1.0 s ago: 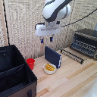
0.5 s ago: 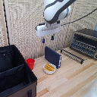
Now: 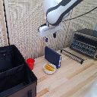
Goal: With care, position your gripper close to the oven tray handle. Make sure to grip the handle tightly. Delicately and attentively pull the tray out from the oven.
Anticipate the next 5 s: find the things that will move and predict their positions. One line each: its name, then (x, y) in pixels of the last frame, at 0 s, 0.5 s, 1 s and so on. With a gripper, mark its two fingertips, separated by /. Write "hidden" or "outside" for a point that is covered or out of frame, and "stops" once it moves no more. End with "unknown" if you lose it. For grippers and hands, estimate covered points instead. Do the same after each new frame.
gripper: (54, 37)/(47, 41) (58, 36)/(52, 41) (62, 35)/(57, 41) (65, 34)/(60, 40) (69, 33)/(64, 40) (71, 35)/(68, 42) (76, 37)/(72, 43) (80, 40)/(76, 46) (84, 40)/(79, 46) (86, 40)/(81, 46) (87, 42)/(82, 47)

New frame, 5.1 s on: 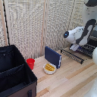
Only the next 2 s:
black oven tray: (89, 43) (89, 43) (89, 43) (88, 43) (86, 44)
gripper: (87, 42)/(82, 48) (87, 44)/(85, 46) (86, 45)/(86, 45) (85, 45)/(84, 46) (82, 46)/(82, 46)

